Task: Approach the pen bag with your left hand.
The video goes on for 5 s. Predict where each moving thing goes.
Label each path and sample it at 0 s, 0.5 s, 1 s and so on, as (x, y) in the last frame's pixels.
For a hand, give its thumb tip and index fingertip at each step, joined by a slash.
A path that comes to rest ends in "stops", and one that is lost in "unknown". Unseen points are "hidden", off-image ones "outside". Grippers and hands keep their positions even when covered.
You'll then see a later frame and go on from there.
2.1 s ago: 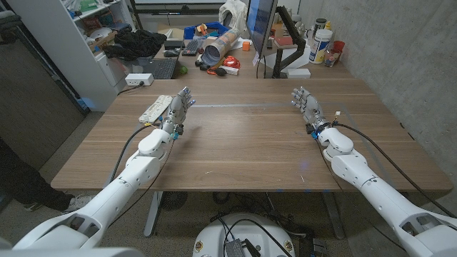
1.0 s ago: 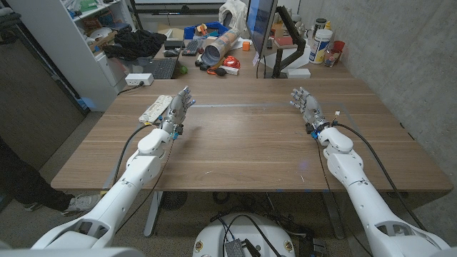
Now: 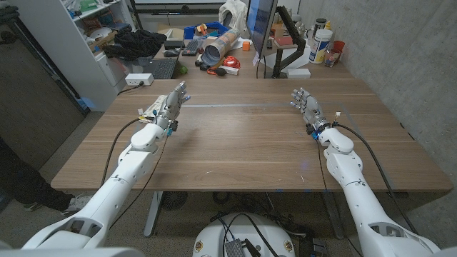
left robot hand: (190, 97)/(184, 81) (186, 94)/(181, 79) (182, 91)/(177, 75) (177, 88)/(174, 71) (174, 83)/(172, 67) (171, 80)/(170, 64) (169, 78)/(170, 62) (166, 75)/(168, 59) (162, 70)/(164, 57) (160, 63)/(158, 54) (159, 61)/(157, 53)

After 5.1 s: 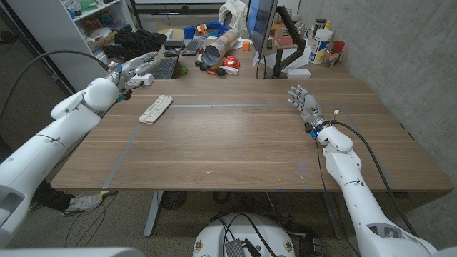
left robot hand: (159, 61)/(156, 53) (156, 63)/(154, 54) (155, 65)/(151, 57) (155, 68)/(151, 59) (155, 70)/(152, 61) (157, 73)/(153, 64) (156, 75)/(152, 68) (155, 77)/(151, 70) (156, 79)/(152, 72) (156, 81)/(153, 74) (156, 84)/(152, 77)

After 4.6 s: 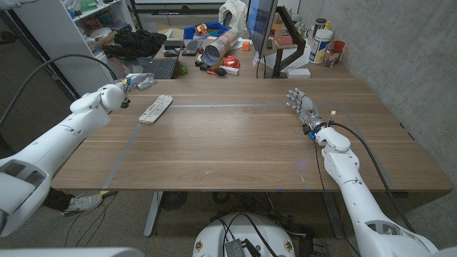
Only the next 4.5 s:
left robot hand: (156, 81)/(154, 74) (156, 84)/(152, 77) (154, 86)/(151, 79) (155, 87)/(150, 81) (155, 89)/(150, 83) (155, 90)/(149, 84) stops

